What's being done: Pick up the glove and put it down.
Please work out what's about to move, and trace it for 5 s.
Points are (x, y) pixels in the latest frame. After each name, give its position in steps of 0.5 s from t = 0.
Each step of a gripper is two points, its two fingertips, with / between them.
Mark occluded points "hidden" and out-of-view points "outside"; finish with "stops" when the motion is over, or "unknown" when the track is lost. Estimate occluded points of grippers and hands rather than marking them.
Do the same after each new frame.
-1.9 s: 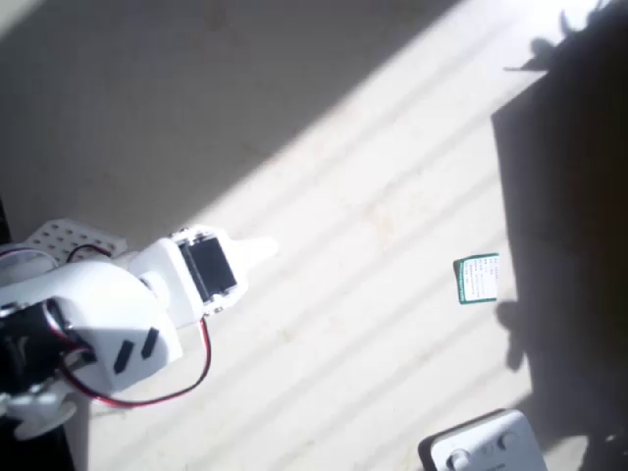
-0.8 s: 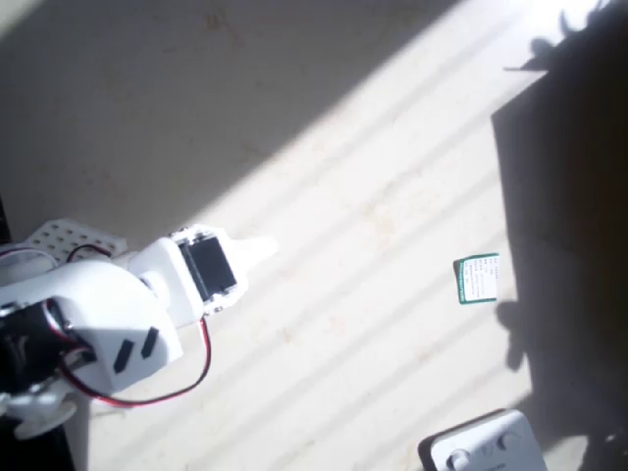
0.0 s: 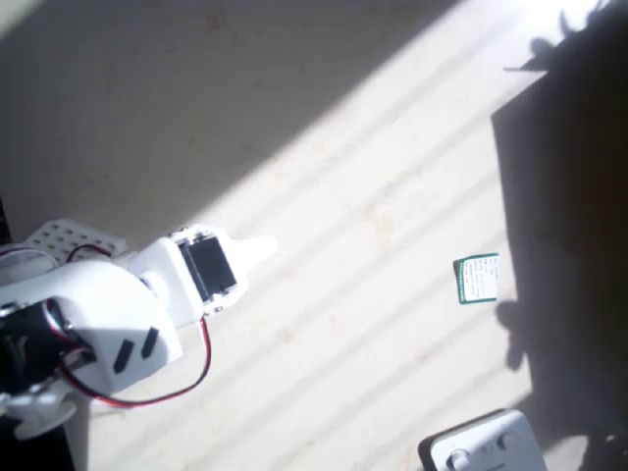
gripper: (269, 249)/(270, 249) (281, 251)/(282, 251) (420, 226)/(421, 226) (490, 21)/(490, 20) outside outside outside outside outside outside outside

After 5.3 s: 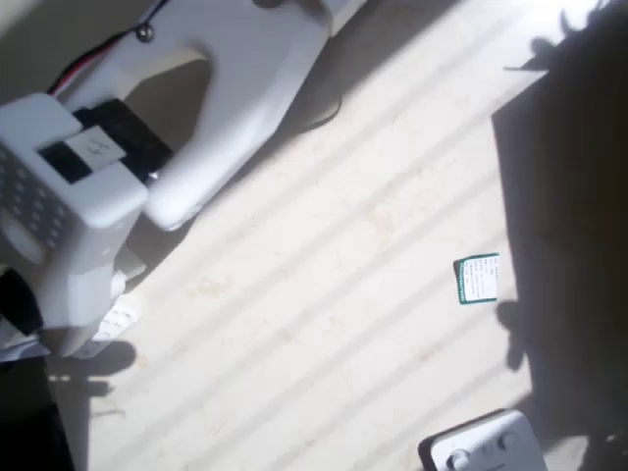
white knit glove: hidden hidden hidden (577, 309) (540, 305) (526, 302) stops
gripper: outside (535, 27)/(539, 23) (552, 233)/(556, 232) (545, 351)/(550, 351) (498, 328)/(502, 328) (490, 325)/(493, 325) (489, 324)/(513, 323) (489, 324)/(543, 322) (522, 267)/(588, 253) (481, 189)/(536, 166) (489, 186)/(544, 163)

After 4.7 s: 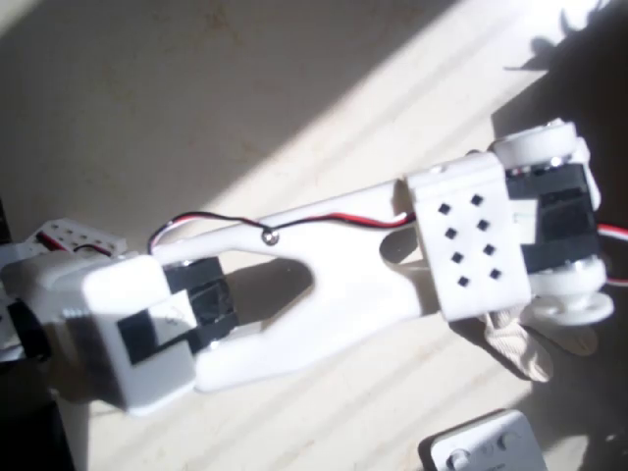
gripper: (487, 186)/(542, 163) (489, 186)/(537, 166) (487, 187)/(487, 186) (491, 185)/(491, 185) (520, 183)/(520, 183) (449, 211)/(449, 211) (344, 241)/(344, 241) (271, 256)/(271, 256) (303, 244)/(303, 244) (297, 244)/(297, 244) (274, 249)/(274, 249)

